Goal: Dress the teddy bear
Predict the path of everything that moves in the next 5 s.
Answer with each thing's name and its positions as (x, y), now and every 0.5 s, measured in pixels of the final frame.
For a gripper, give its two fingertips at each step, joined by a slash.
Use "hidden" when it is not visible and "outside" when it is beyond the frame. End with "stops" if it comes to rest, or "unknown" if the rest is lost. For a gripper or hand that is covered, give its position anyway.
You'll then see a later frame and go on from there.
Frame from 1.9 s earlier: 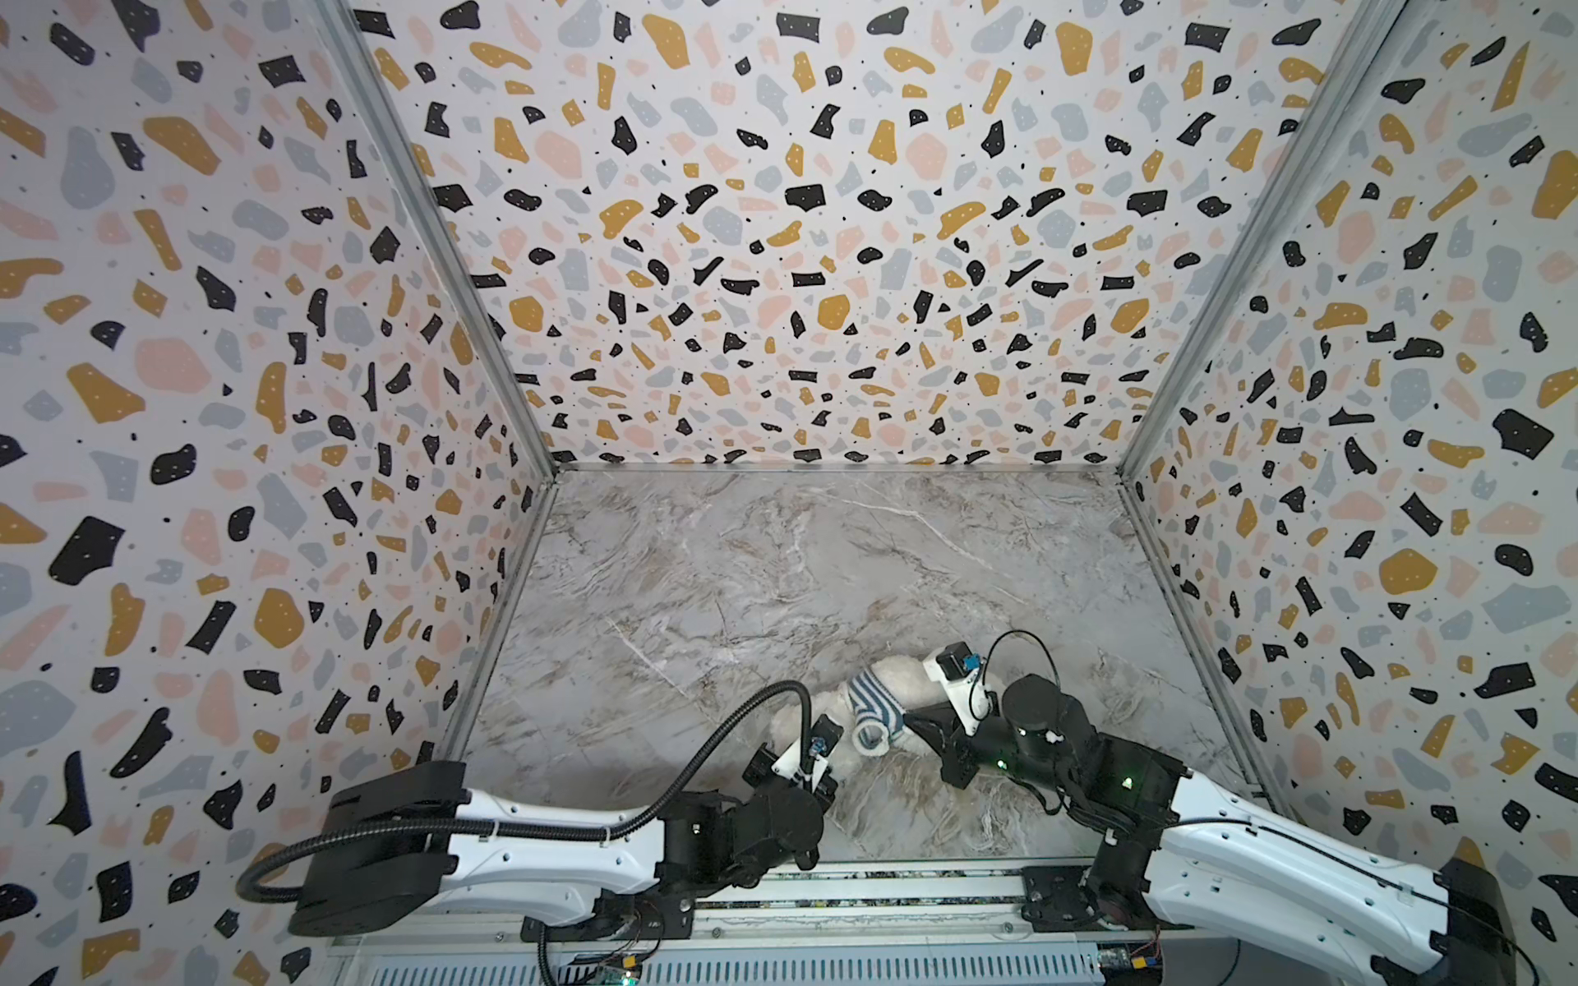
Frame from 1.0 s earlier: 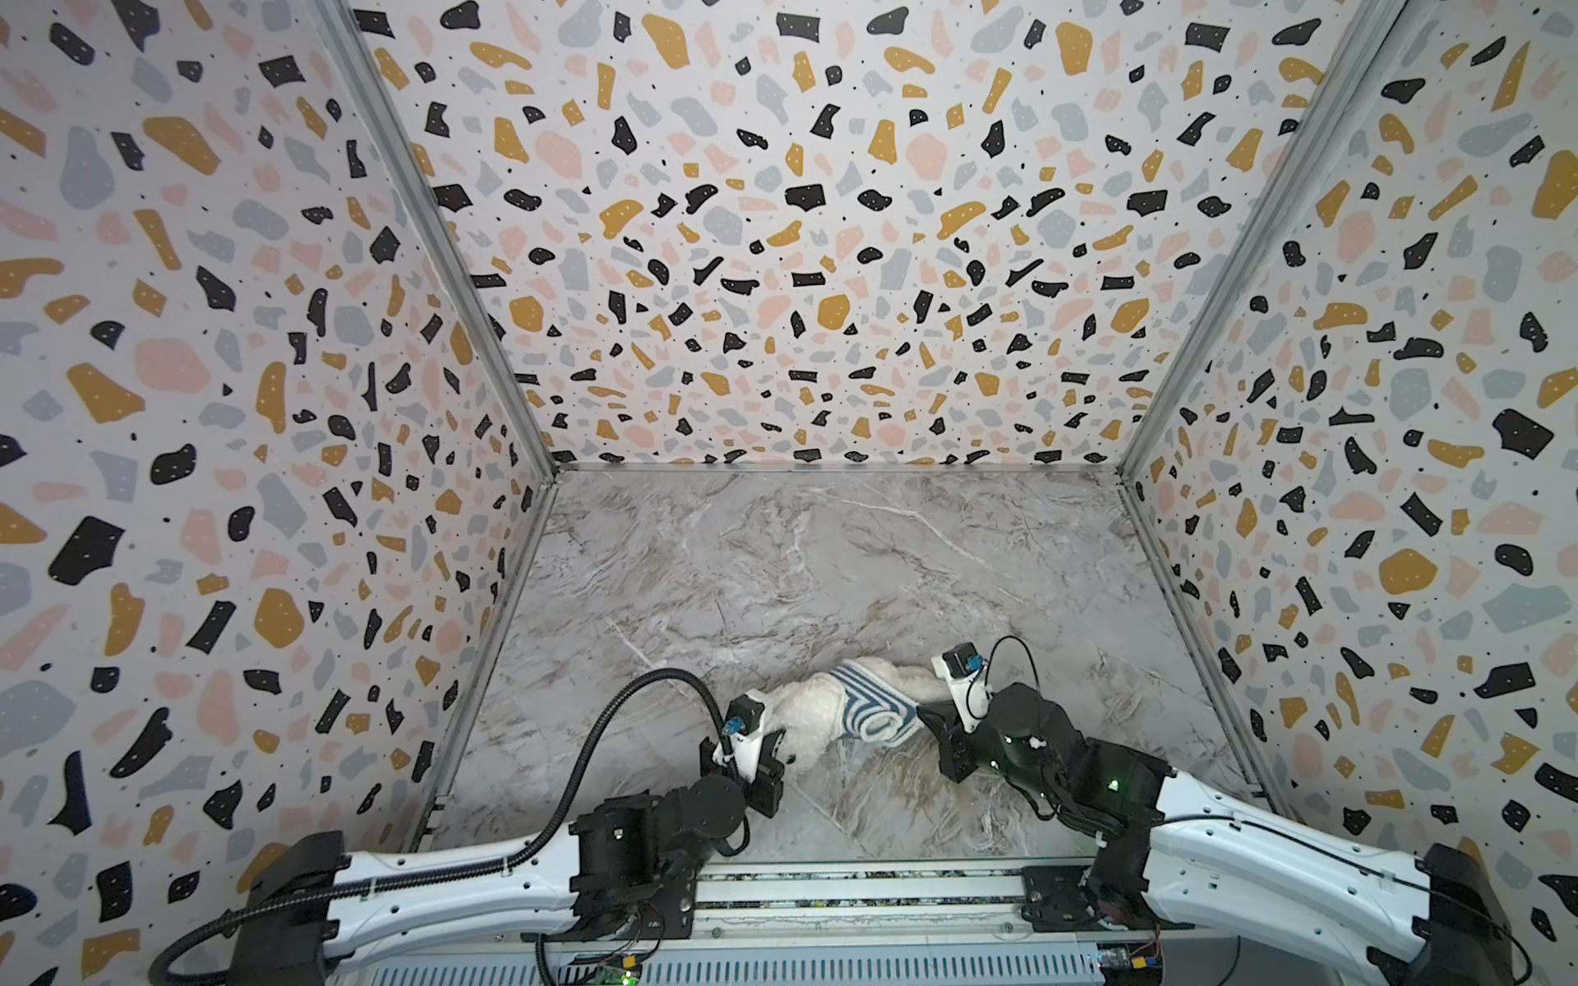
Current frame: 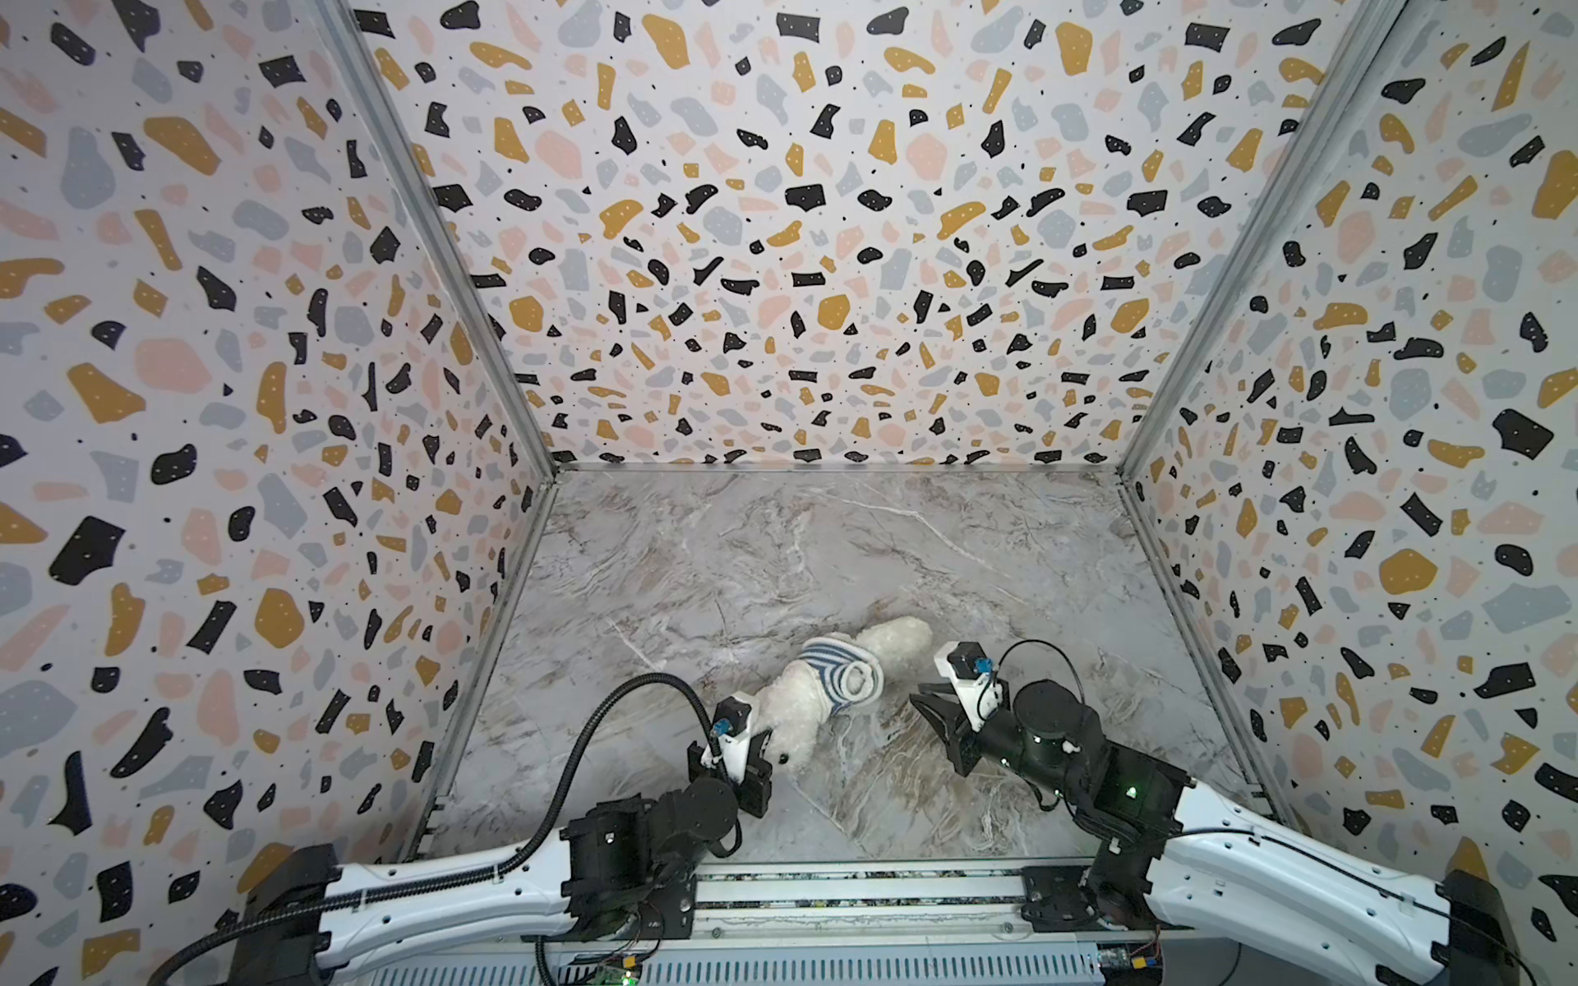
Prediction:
white teddy bear: (831, 688) (835, 693) (838, 698) (836, 698) (834, 698) (829, 694) (822, 689) (824, 680) (830, 662) (854, 626) (883, 587)
blue and white striped sweater: (841, 670) (846, 679) (851, 685) (850, 683) (849, 681) (842, 677) (831, 672) (838, 664) (849, 649) (876, 627) (907, 604)
left gripper: (730, 730)/(772, 742) (734, 734)/(780, 749) (737, 737)/(787, 754) (737, 738)/(788, 755) (737, 739)/(789, 756) (738, 739)/(790, 757) (739, 737)/(791, 757) (742, 713)/(803, 733) (755, 665)/(836, 691) (761, 668)/(837, 690) (767, 683)/(828, 700)
right gripper: (920, 685)/(910, 700) (892, 688)/(888, 703) (869, 690)/(869, 705) (862, 691)/(864, 706) (856, 692)/(858, 707) (848, 692)/(851, 707) (840, 690)/(842, 705) (849, 683)/(851, 697) (877, 652)/(877, 665) (901, 627)/(900, 640) (925, 604)/(922, 616)

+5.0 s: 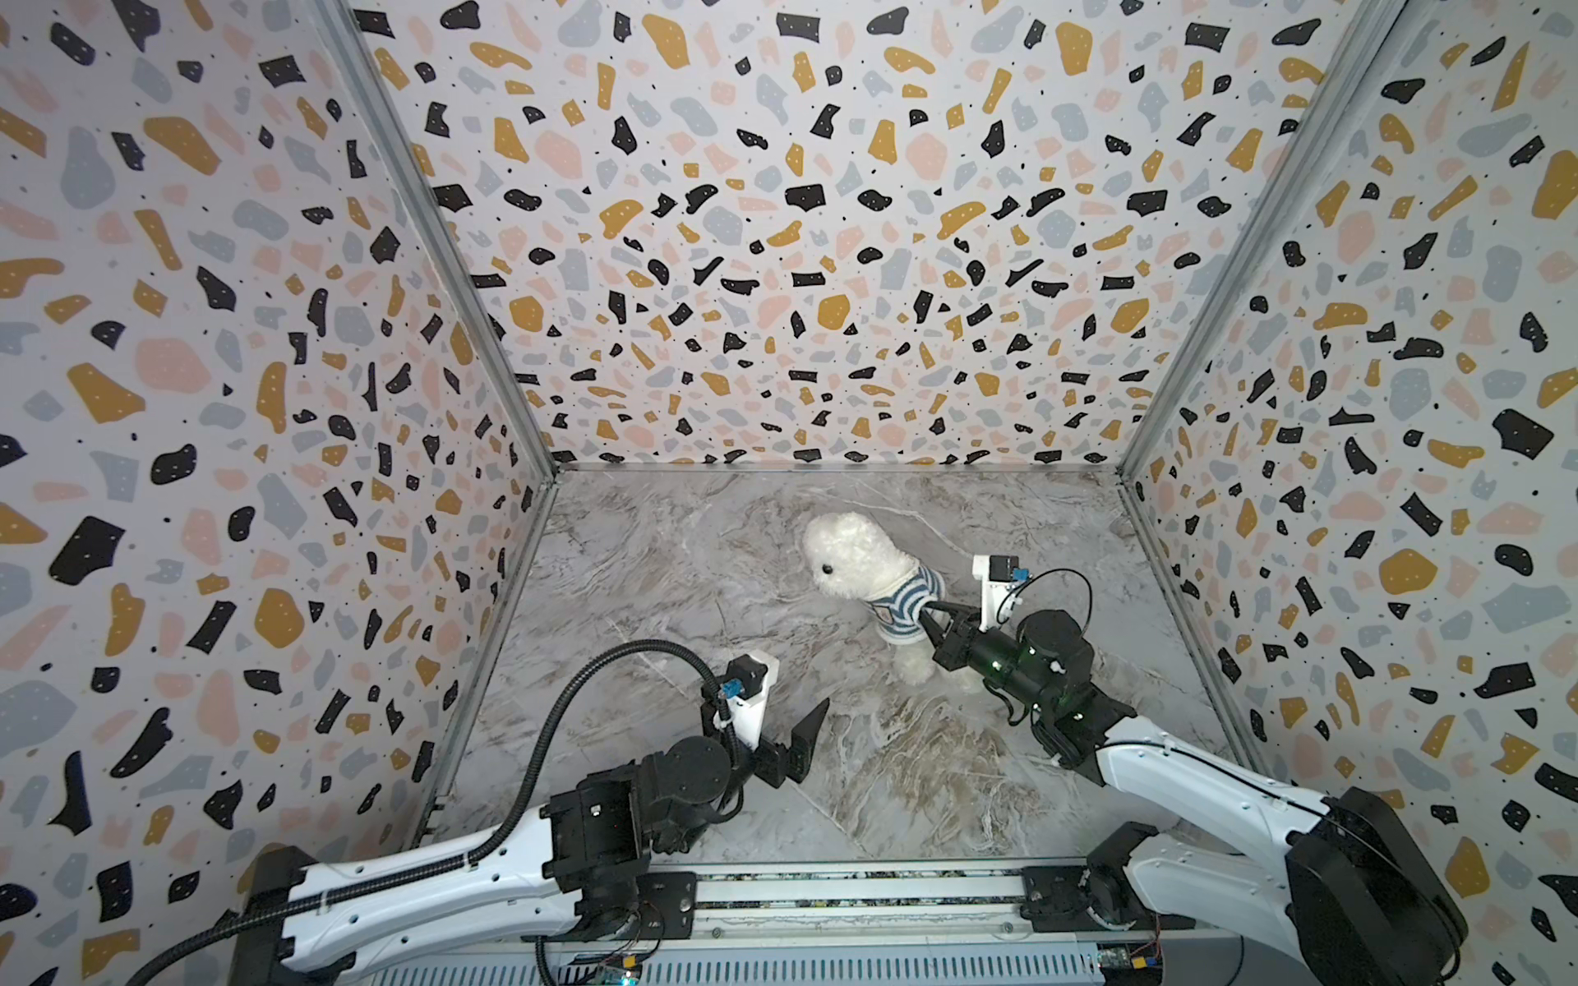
white teddy bear: (883, 587) (895, 599) (901, 615) (907, 637) (911, 667) stops
blue and white striped sweater: (907, 604) (905, 604) (910, 620) (910, 639) (914, 664) (932, 676) (934, 670) (932, 670) (931, 671) (927, 677) (912, 683)
left gripper: (767, 683)/(828, 700) (819, 717)/(875, 715) (863, 709)/(913, 702) (853, 690)/(886, 684) (828, 674)/(853, 673) (857, 695)/(880, 700) (913, 709)/(924, 717) (926, 692)/(937, 702) (912, 678)/(922, 685) (880, 667)/(887, 674) (863, 661)/(870, 668)
right gripper: (925, 604)/(922, 616) (915, 597)/(910, 606) (920, 617)/(915, 627) (925, 636)/(919, 646) (938, 660)/(931, 669) (954, 674)/(947, 684) (954, 670)/(947, 680) (954, 670)/(947, 680) (953, 672)/(946, 682) (948, 681)/(940, 688) (938, 683)/(931, 691)

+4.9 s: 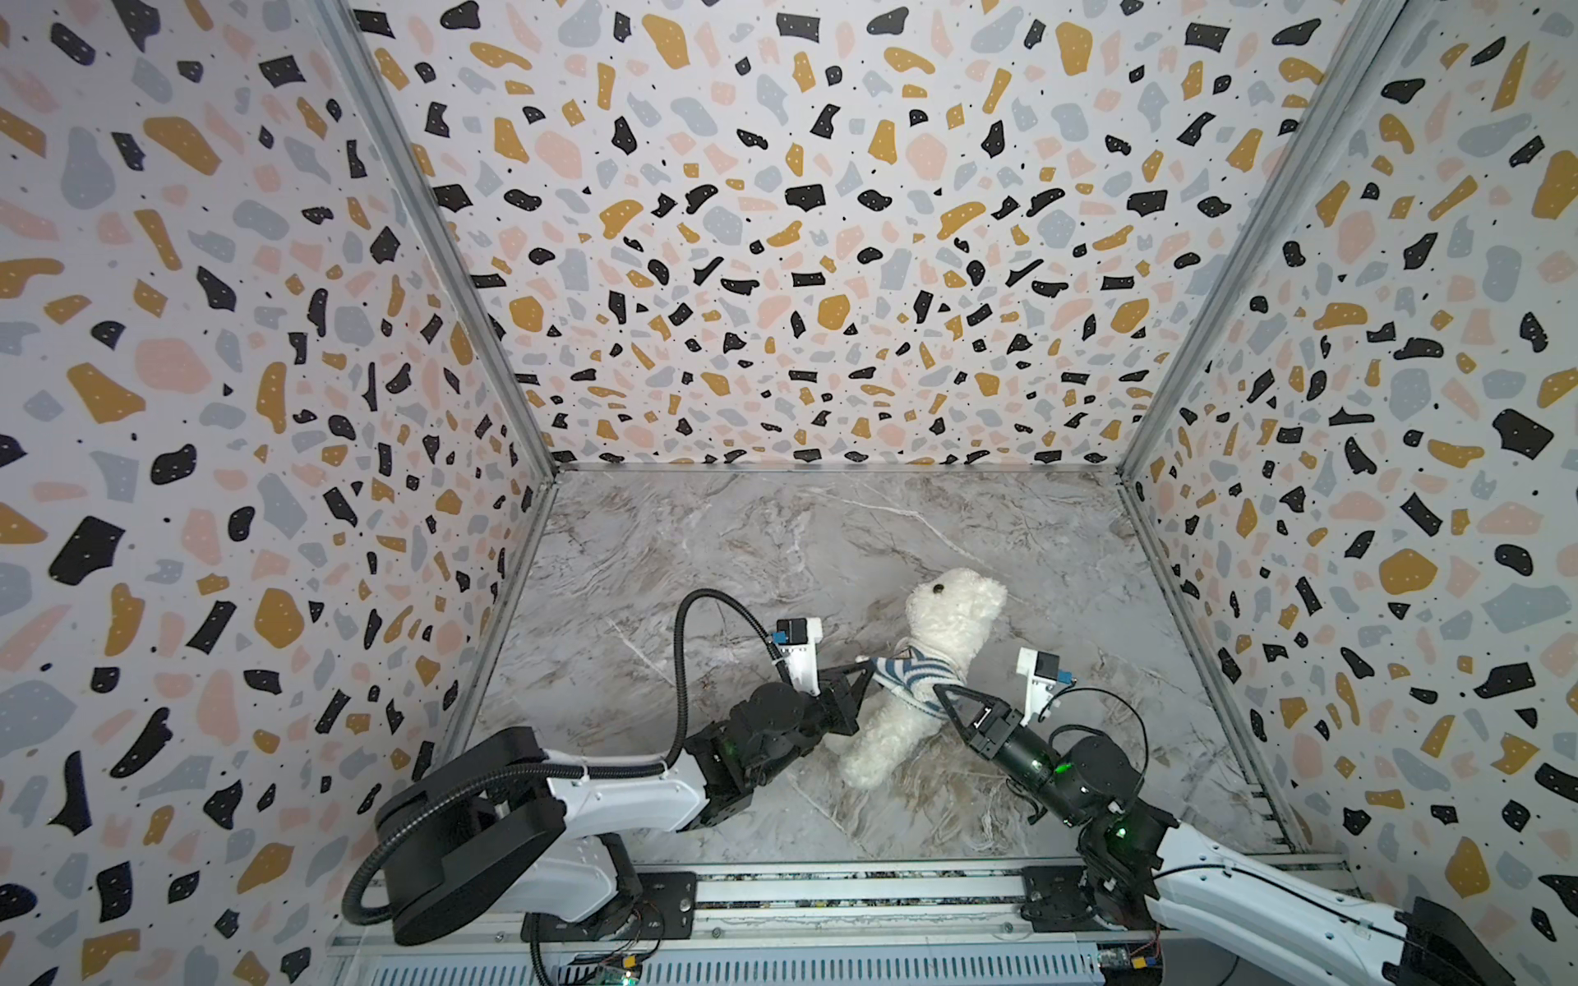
white teddy bear: (922, 673) (900, 673) (874, 680) (867, 704) (873, 715) (875, 715) (888, 715) (879, 713) (871, 711) (869, 721) (873, 732)
blue and white striped sweater: (917, 683) (891, 686) (864, 694) (858, 702) (870, 705) (873, 705) (880, 705) (875, 706) stops
left gripper: (868, 661)/(875, 668) (842, 662)/(848, 669) (817, 672)/(822, 679) (833, 706)/(838, 713) (853, 715)/(858, 722) (856, 715)/(860, 722) (856, 715)/(860, 722) (860, 730)/(871, 740) (864, 744)/(882, 758) (832, 726)/(842, 739) (816, 715)/(818, 729)
right gripper: (942, 683)/(934, 690) (921, 686)/(915, 694) (905, 690)/(901, 701) (913, 681)/(889, 701) (900, 730)/(885, 752) (925, 739)/(912, 749) (947, 739)/(939, 749) (926, 719)/(918, 729) (904, 699)/(897, 709) (884, 697)/(876, 709) (890, 716)/(881, 727)

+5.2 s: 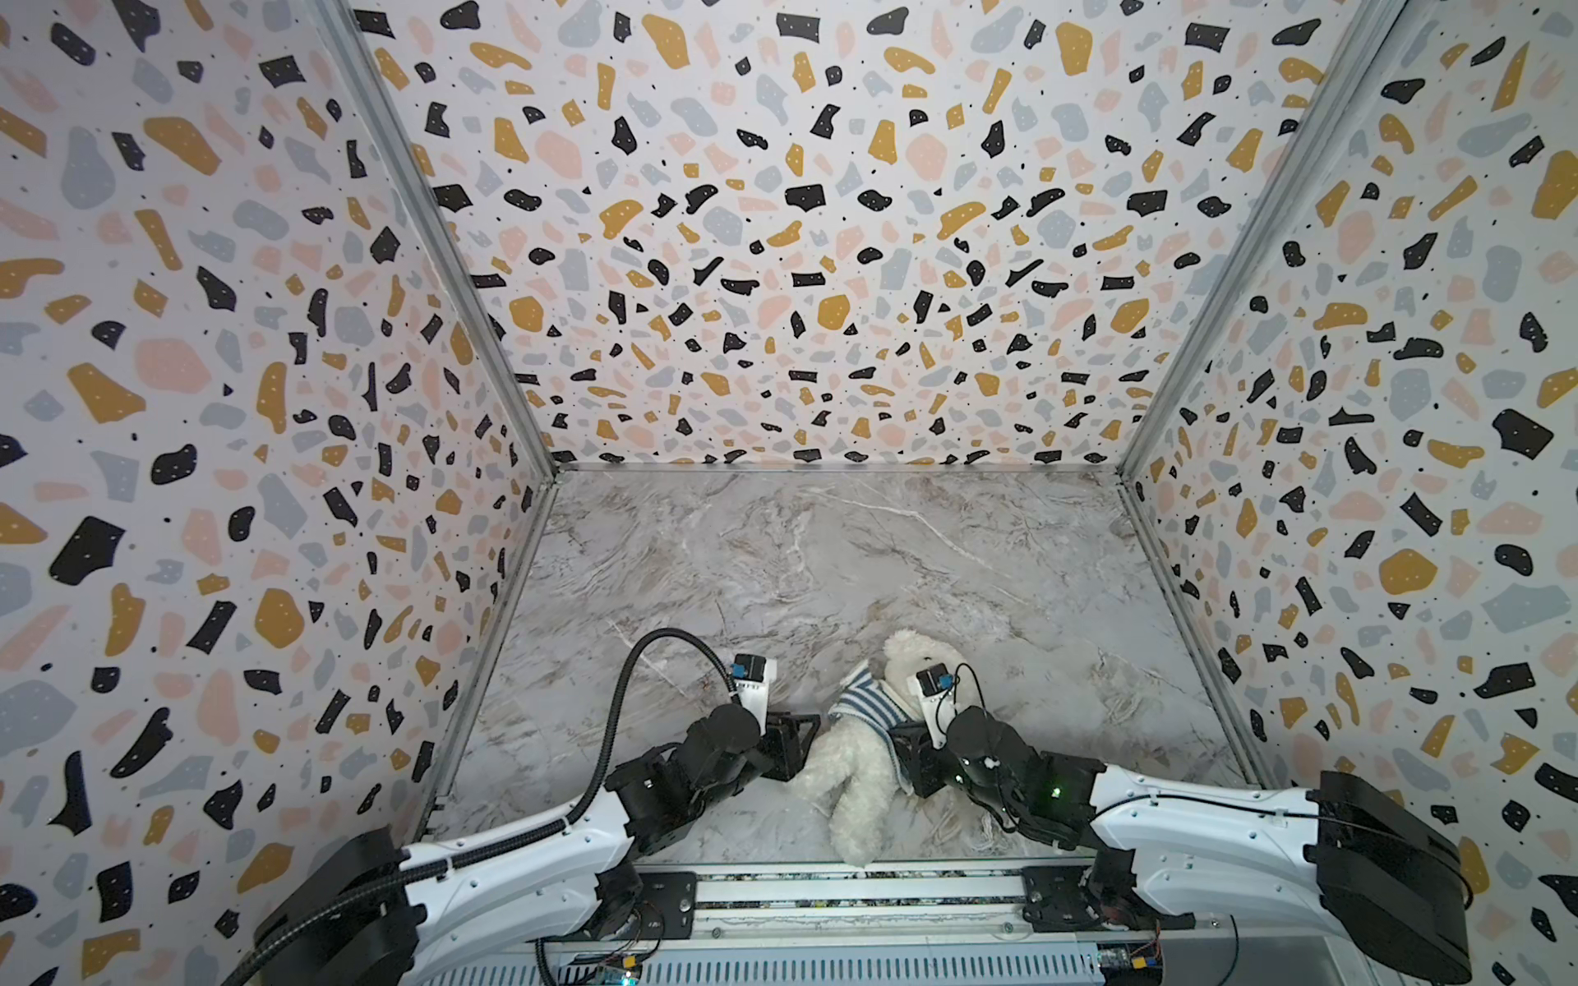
white teddy bear: (875, 735) (878, 735) (862, 711) (847, 687) (831, 663) (856, 707) (868, 710) stops
blue and white striped sweater: (870, 707) (878, 712) (865, 693) (851, 673) (838, 653) (865, 707) (873, 720) stops
left gripper: (819, 717)/(819, 732) (841, 715)/(841, 727) (837, 700)/(841, 712) (833, 685)/(841, 696) (828, 670)/(841, 680) (883, 727)/(900, 739) (875, 749)/(893, 762) (838, 739)/(868, 752) (856, 747)/(878, 759) (869, 738)/(886, 748) (863, 730)/(879, 739)
right gripper: (900, 727)/(890, 737) (910, 735)/(900, 744) (915, 728)/(900, 741) (920, 721)/(900, 738) (925, 715)/(900, 735) (949, 680)/(927, 695) (930, 744)/(917, 752) stops

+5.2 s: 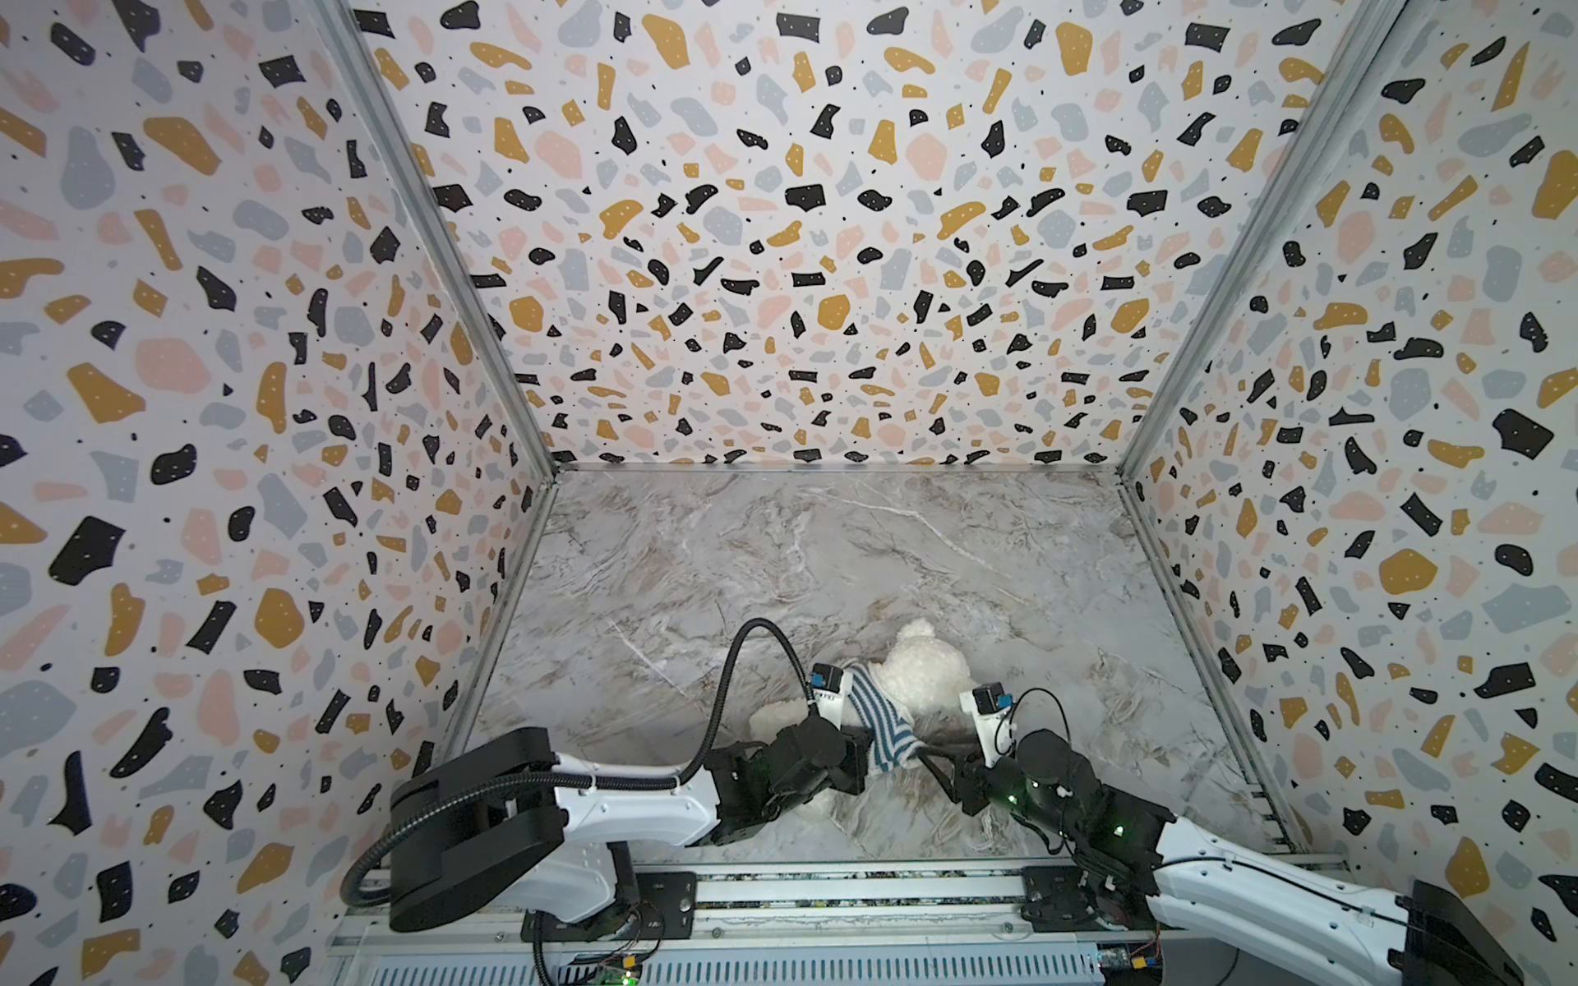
blue and white striped sweater: (878, 717) (878, 715) (880, 715) (883, 715) (883, 715) (877, 711) (873, 708) (869, 704) (864, 702) (858, 700) (853, 695)
right gripper: (927, 744)/(917, 752) (930, 762)/(915, 772) (925, 764)/(910, 776) (925, 757)/(915, 764) (927, 744)/(917, 752) (916, 737)/(907, 747) (910, 732)/(901, 741) (906, 727)/(898, 737) stops

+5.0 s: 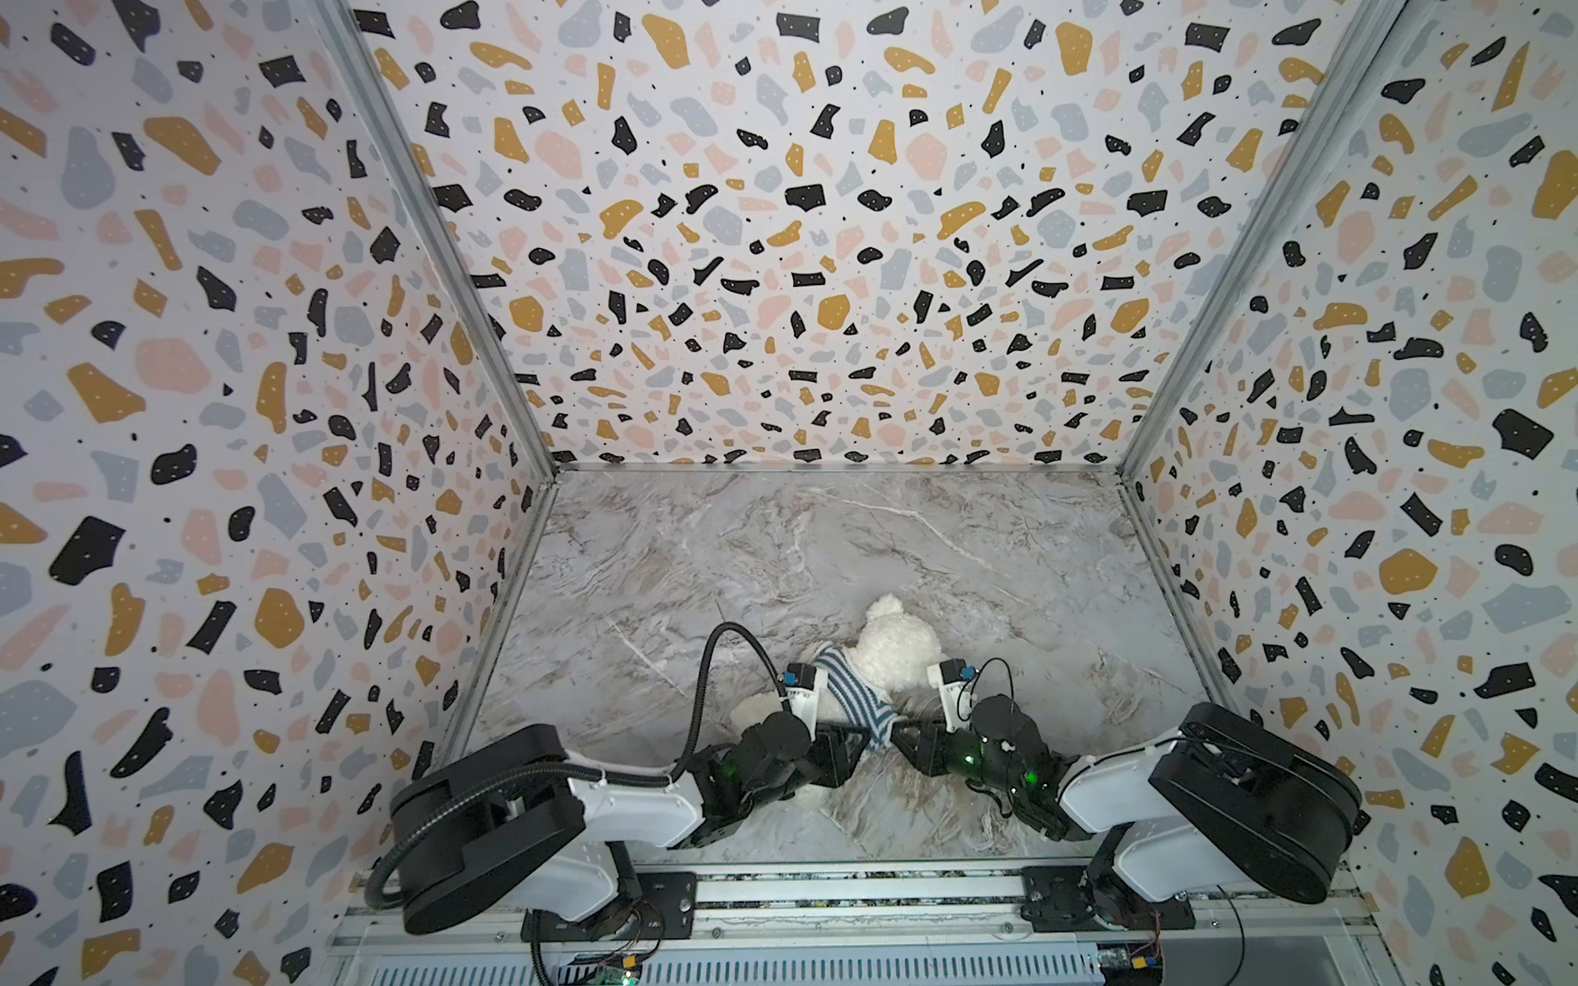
white teddy bear: (851, 688) (843, 683) (840, 681) (835, 680) (826, 679) (816, 678) (807, 678) (821, 682) (830, 690) (840, 698) (848, 705)
blue and white striped sweater: (853, 695) (846, 690) (841, 689) (834, 688) (824, 688) (815, 689) (811, 690) (823, 692) (831, 699) (839, 706) (846, 712)
left gripper: (856, 725)/(870, 735) (851, 725)/(865, 735) (837, 725)/(853, 735) (826, 724)/(844, 734) (821, 723)/(839, 733) (817, 722)/(837, 732) (816, 722)/(837, 732) (804, 723)/(824, 733) (803, 729)/(824, 739) stops
right gripper: (897, 720)/(890, 732) (890, 720)/(880, 730) (884, 717)/(874, 727) (877, 711)/(868, 721) (871, 701)/(862, 712) (865, 691)/(858, 703) (863, 685)/(856, 697) (876, 695)/(869, 707) (882, 707)/(874, 720) (888, 720)/(879, 732) (893, 730)/(883, 742)

